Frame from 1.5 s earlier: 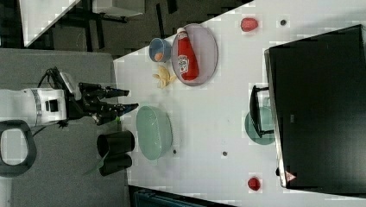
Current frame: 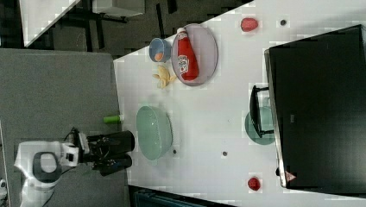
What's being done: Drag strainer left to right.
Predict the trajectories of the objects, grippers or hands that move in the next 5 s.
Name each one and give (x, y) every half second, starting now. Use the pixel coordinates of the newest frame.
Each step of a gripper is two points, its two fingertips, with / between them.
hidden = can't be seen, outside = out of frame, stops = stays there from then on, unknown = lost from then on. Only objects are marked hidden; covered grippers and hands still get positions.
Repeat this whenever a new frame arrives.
green oval strainer: (154, 132) (154, 132) (154, 133) (155, 134) (155, 134) (167, 130) (179, 126) (191, 124) (201, 123) (210, 123) (217, 123)
black two-finger gripper: (129, 142)/(128, 164) (143, 133)/(143, 153) (156, 126)/(158, 146) (163, 124)/(167, 147) (160, 122)/(163, 146) (173, 118)/(174, 143) (186, 114)/(187, 139) (199, 111)/(201, 137) (209, 110)/(212, 136) (219, 111)/(223, 136) (214, 112)/(219, 137)

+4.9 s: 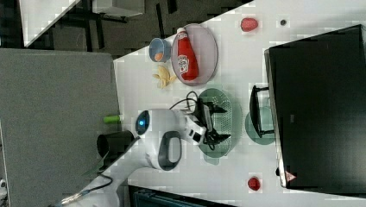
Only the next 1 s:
black two-finger gripper: (227, 112)/(231, 136) (171, 114)/(180, 140) (138, 116)/(149, 142)

